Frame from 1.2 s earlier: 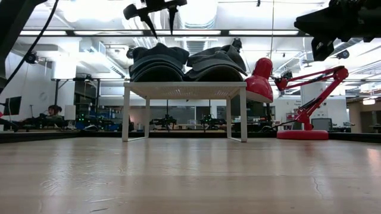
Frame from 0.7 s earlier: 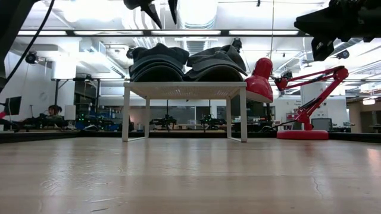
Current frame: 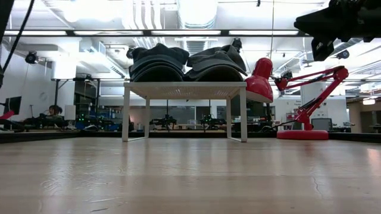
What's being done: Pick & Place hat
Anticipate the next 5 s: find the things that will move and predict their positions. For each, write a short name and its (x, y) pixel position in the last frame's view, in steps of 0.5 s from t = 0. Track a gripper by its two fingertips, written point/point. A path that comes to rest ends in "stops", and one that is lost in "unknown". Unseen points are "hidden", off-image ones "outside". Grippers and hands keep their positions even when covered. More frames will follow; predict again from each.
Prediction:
robot's left gripper: outside outside outside outside (105, 21)/(101, 4) (96, 38)/(91, 23) (90, 47)/(84, 32) (90, 60)/(85, 47) stops
robot's right gripper: (295, 22)/(294, 24) (295, 23)/(294, 25) (295, 23)/(294, 25) (299, 18)/(298, 20) (299, 16)/(298, 19) (299, 13)/(298, 15) (309, 1)/(307, 4) (310, 24)/(308, 27) (314, 27)/(312, 30) (325, 17)/(322, 19) (324, 20)/(321, 23)

